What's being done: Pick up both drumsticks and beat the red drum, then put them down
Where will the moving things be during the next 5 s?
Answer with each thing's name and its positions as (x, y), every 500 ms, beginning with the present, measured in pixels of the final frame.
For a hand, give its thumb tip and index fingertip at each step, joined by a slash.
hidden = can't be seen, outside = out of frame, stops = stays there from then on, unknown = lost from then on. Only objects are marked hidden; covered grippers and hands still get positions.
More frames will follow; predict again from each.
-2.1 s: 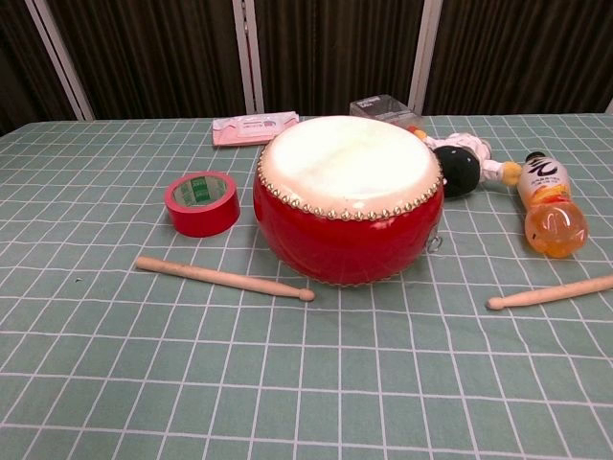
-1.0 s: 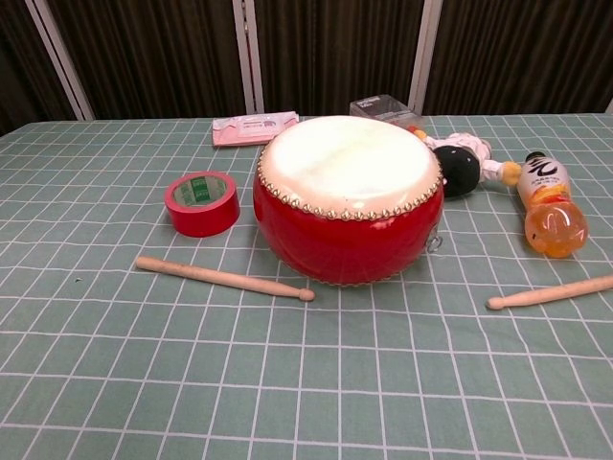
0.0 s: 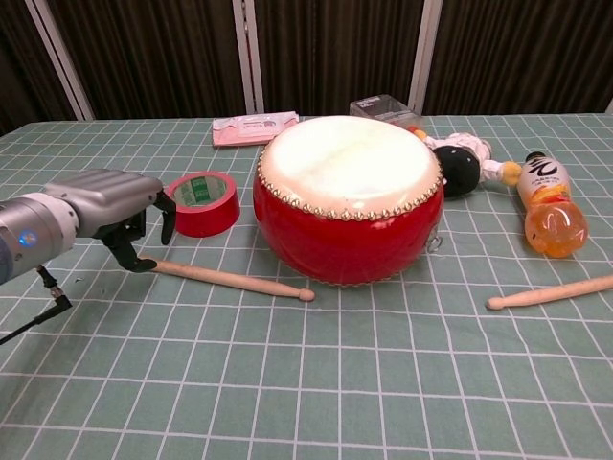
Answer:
wooden drumstick: (224, 279) (226, 279) (228, 268) (176, 201) (92, 146) (52, 137) (52, 146) (59, 153) (65, 153) (70, 157) (69, 150)
left robot hand: (154, 264)/(165, 242) (176, 279)/(184, 261) (177, 266)/(179, 251) (116, 202)/(119, 184) outside outside outside outside outside outside outside
right robot hand: outside outside outside outside outside (611, 280)/(611, 254) (606, 278)/(601, 255) (594, 276)/(583, 258) (607, 279)/(594, 260) (611, 288)/(602, 270) (611, 279)/(595, 257)

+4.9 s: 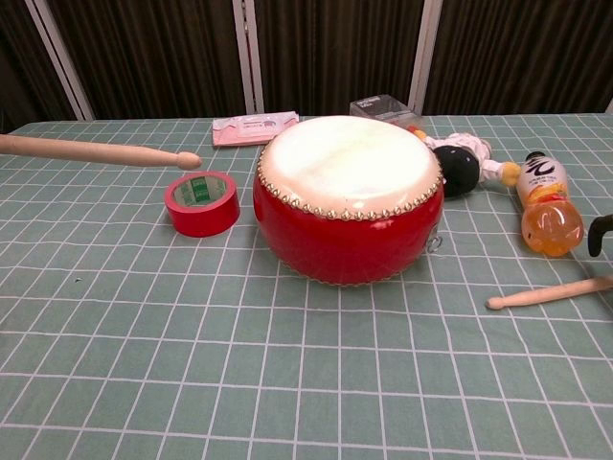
wooden drumstick: (68, 149) (73, 150) (68, 148) (65, 146) (71, 135) (75, 123) (115, 64) (168, 43) (202, 29) (182, 31) (162, 48)
wooden drumstick: (573, 289) (573, 289) (576, 289) (584, 288) (580, 279) (609, 203) (611, 119) (585, 110) (534, 77) (478, 110) (532, 129)
left robot hand: outside outside outside outside outside outside (55, 63)/(54, 39) (109, 51)/(110, 29) (144, 40)/(146, 18) (127, 43)/(128, 21) (111, 59)/(113, 37)
right robot hand: (611, 278)/(595, 255) (611, 283)/(595, 264) (611, 290)/(591, 272) outside outside outside outside outside (585, 83)/(583, 67) (522, 113)/(518, 96) (580, 126)/(576, 112)

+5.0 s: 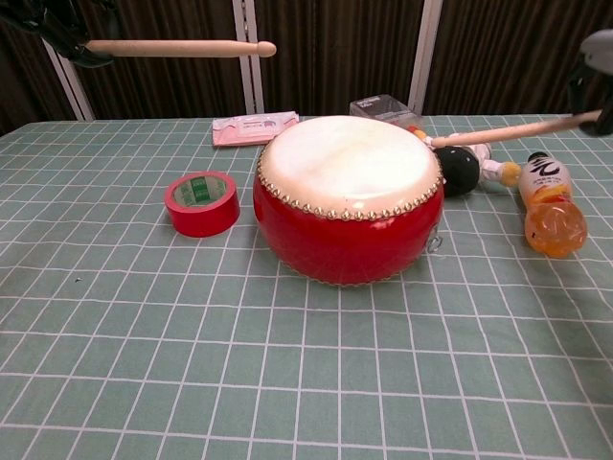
wooden drumstick: (162, 48) (239, 51) (278, 117) (296, 74) hidden hidden hidden (250, 18) (280, 104) (246, 138) (239, 138)
wooden drumstick: (532, 129) (582, 60) (609, 77) (609, 64) (577, 59) (521, 85) (518, 148) (552, 80) (601, 63) (611, 63) (611, 70)
left robot hand: (111, 59)/(113, 37) (183, 59)/(183, 37) (225, 116)/(233, 88) (236, 80)/(242, 54) outside outside (160, 14)/(162, 0) (192, 37)/(194, 14) (225, 106)/(233, 85) (192, 138)/(199, 119) (179, 150)/(184, 127)
right robot hand: (580, 126)/(576, 112) outside outside outside outside (574, 88)/(571, 71) (555, 156)/(552, 141) (585, 86)/(587, 67) outside outside outside

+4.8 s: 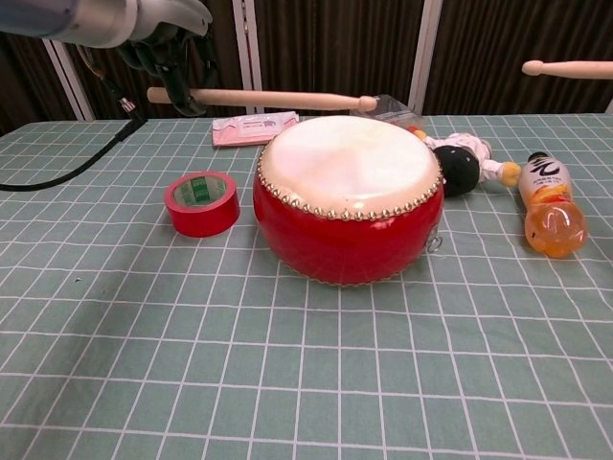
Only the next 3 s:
wooden drumstick: (262, 99) (205, 198) (202, 268) (212, 316) (199, 361) stops
left robot hand: (204, 110)/(209, 87) (141, 209)/(147, 188) (136, 276)/(140, 257) (150, 303)/(159, 278) (135, 301)/(157, 259) (104, 265)/(138, 199) outside

